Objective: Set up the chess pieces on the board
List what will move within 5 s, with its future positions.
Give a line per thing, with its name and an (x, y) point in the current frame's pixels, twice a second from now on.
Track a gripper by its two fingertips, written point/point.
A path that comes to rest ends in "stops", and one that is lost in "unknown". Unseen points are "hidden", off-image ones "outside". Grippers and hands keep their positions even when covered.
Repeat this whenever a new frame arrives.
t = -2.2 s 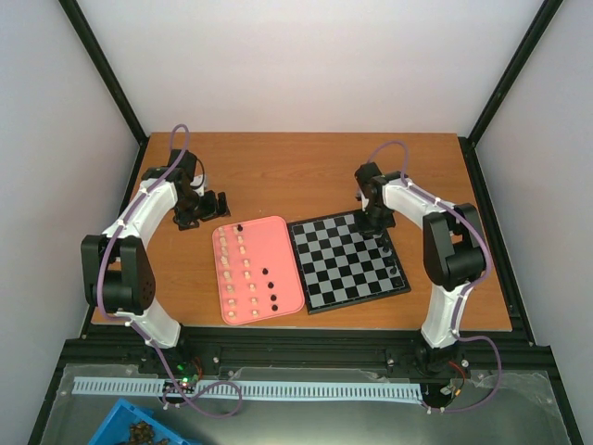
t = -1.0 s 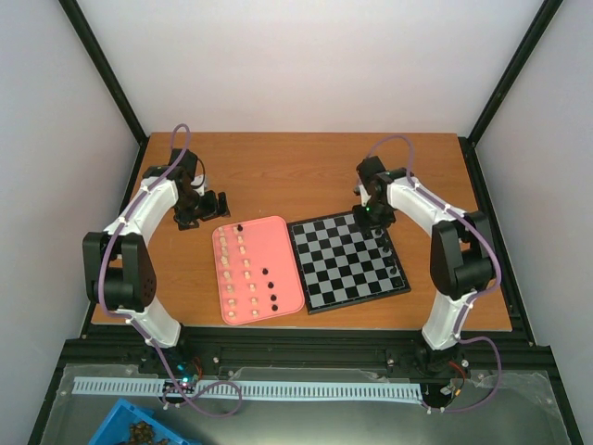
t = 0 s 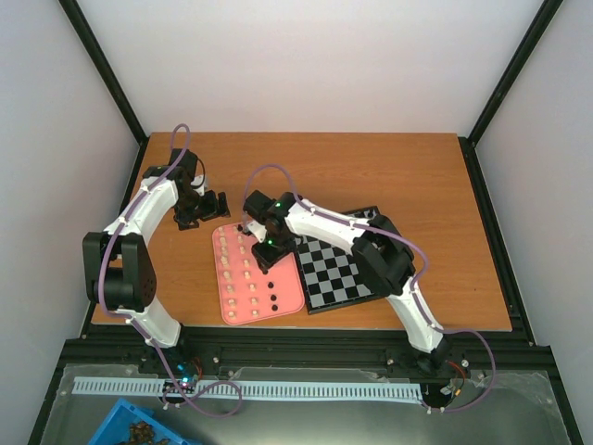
black pawn: (265, 271) (265, 271) (265, 271) hidden hidden hidden hidden hidden (369, 241) stops
robot's right gripper: (261, 269)/(271, 261) (261, 275)/(269, 269) (266, 273)/(267, 272) (281, 252)/(282, 251) (357, 246)/(359, 246) (370, 245)/(372, 245) (369, 242)/(371, 242) (369, 243)/(371, 242) (368, 244)/(373, 243) (365, 235)/(375, 233) (365, 234)/(367, 233)

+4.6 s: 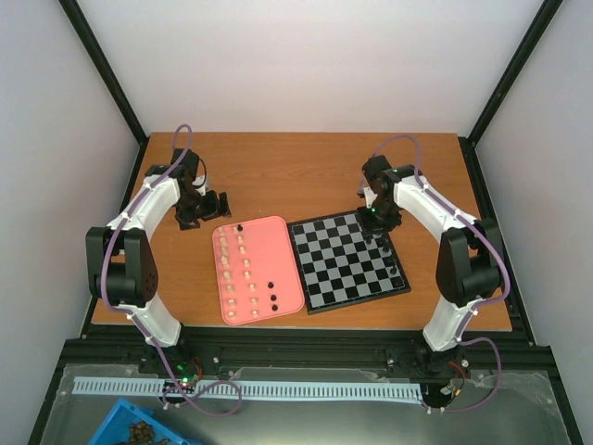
robot's right gripper: (366, 234)/(373, 233) (365, 235)/(366, 235) (366, 237)/(368, 237) (368, 243)/(370, 243) (369, 238)/(371, 238) (371, 233)/(373, 232) (371, 236)/(373, 236) (372, 240)/(374, 240) (370, 238)/(373, 238) (313, 230)/(327, 224) (265, 275)/(278, 264)

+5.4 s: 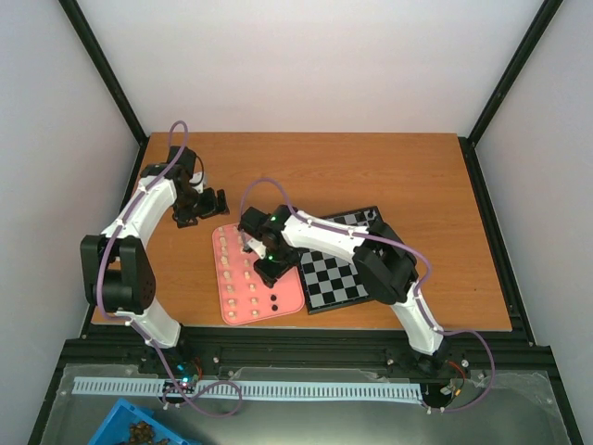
black pawn: (271, 285) hidden (247, 284) (234, 286) stops
black pawn: (273, 298) (273, 298) (273, 298) (273, 298) (273, 298) (273, 298) (273, 298) hidden hidden hidden (374, 253)
robot's right gripper: (266, 285)/(277, 275) (268, 289)/(274, 284) (274, 285)/(275, 284) (270, 282)/(283, 270) (267, 302)/(279, 291) (270, 299)/(279, 291) (272, 298)/(275, 295) (282, 282)/(284, 281) (352, 256)/(354, 256) (371, 258)/(373, 258) (374, 253)/(376, 252)

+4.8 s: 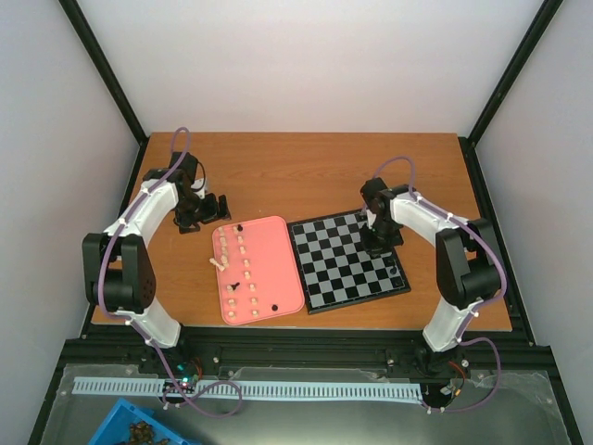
robot's right gripper: (374, 254)/(376, 254) (374, 253)/(376, 253) (374, 251)/(376, 251) (370, 248)/(379, 246) (342, 244)/(355, 240) (269, 291)/(280, 281) (269, 308)/(279, 297) (272, 309)/(278, 302) (275, 307)/(276, 306) (307, 268)/(309, 267) (378, 263)/(380, 263)

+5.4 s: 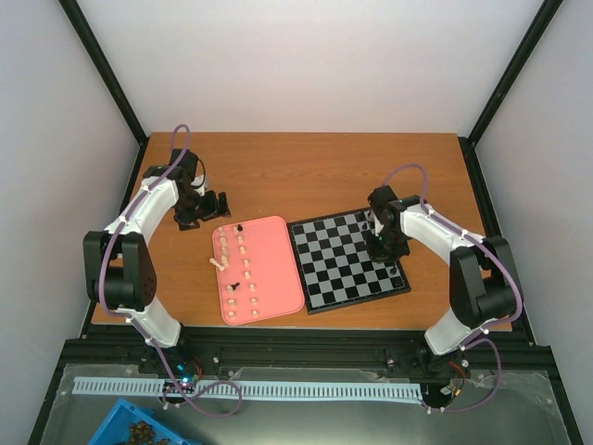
robot's left gripper: (200, 226)/(230, 215) (201, 226)/(231, 215) (201, 226)/(231, 215) (201, 226)/(231, 215) (203, 224)/(235, 216) (175, 221)/(206, 206) (171, 233)/(201, 216) (173, 236)/(203, 218) stops
robot's right gripper: (379, 261)/(381, 260) (378, 262)/(380, 262) (374, 263)/(381, 262) (362, 242)/(376, 241) (314, 216)/(328, 213) (249, 215)/(261, 210) (236, 224)/(245, 221) (238, 226)/(246, 223) (237, 226)/(244, 223) (239, 227)/(243, 225) (243, 227)/(244, 226)

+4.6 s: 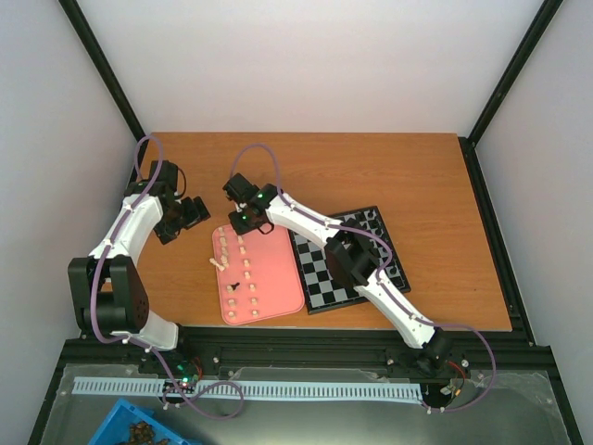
robot's right gripper: (240, 227)/(243, 226) (245, 227)/(246, 226) (290, 225)/(291, 224) (371, 258)/(373, 258) (381, 268)/(383, 269) (381, 270)/(383, 271) (380, 270)/(386, 272) (378, 265)/(386, 268) (374, 265)/(378, 266) stops

